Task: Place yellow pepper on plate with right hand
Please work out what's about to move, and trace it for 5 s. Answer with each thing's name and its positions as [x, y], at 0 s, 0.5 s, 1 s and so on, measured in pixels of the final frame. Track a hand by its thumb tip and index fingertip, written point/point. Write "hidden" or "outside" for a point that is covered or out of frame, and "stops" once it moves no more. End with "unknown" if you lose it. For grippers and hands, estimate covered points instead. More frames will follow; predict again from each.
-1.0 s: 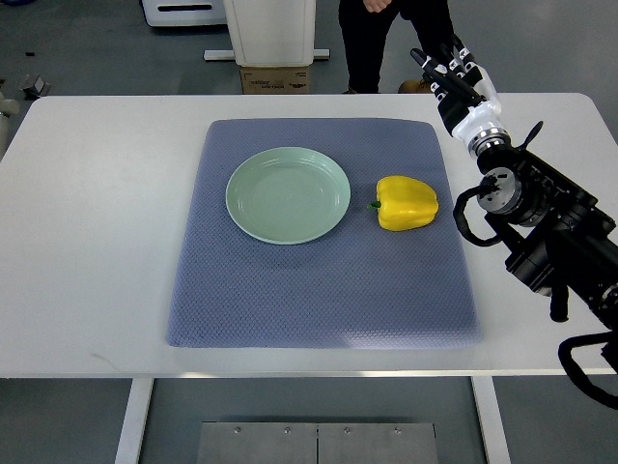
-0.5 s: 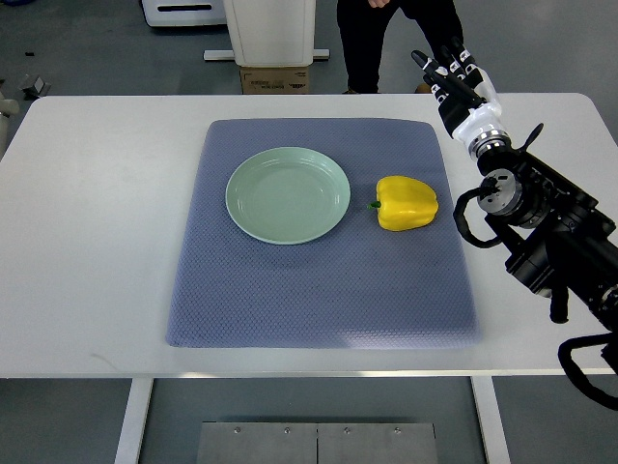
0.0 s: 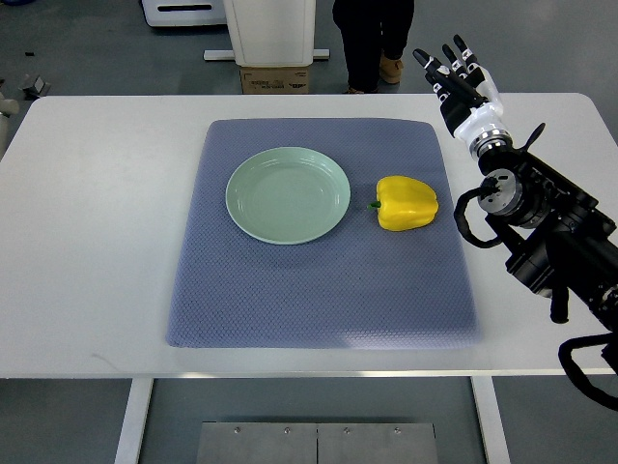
yellow bell pepper: [407, 203] [407, 203] [407, 203] [407, 203] [407, 203] [407, 203] [407, 203] [407, 203] [406, 203] [406, 202] [380, 186]
right robot hand: [428, 69]/[415, 51] [431, 98]/[418, 80] [418, 112]/[403, 95] [363, 129]/[344, 104] [341, 139]/[340, 68] [348, 179]/[333, 92] [371, 221]/[334, 140] [395, 230]/[359, 157] [411, 233]/[376, 161] [408, 231]/[375, 170] [381, 215]/[357, 160]

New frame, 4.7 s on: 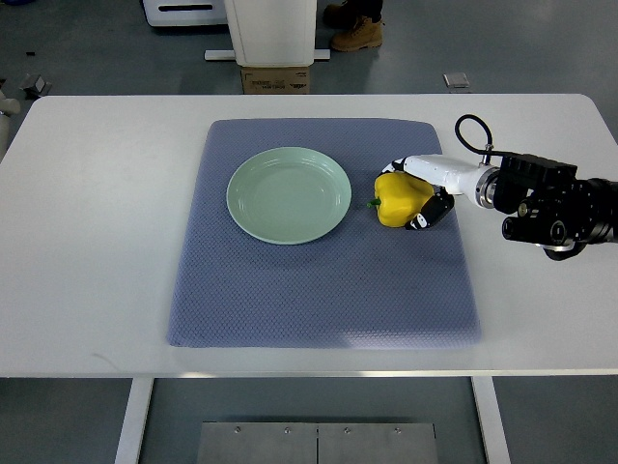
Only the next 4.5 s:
yellow bell pepper: [404, 199] [365, 179] [326, 158] [320, 169] [304, 171] [287, 176] [283, 199] [281, 204] stops
right robot hand: [407, 227]/[380, 174] [366, 208]/[342, 151] [325, 188]/[303, 129] [318, 199]/[298, 140] [299, 202]/[283, 141] [283, 207]/[268, 145] [285, 213]/[263, 130] [326, 183]/[304, 117] [375, 147]/[355, 106] [421, 112]/[403, 95]

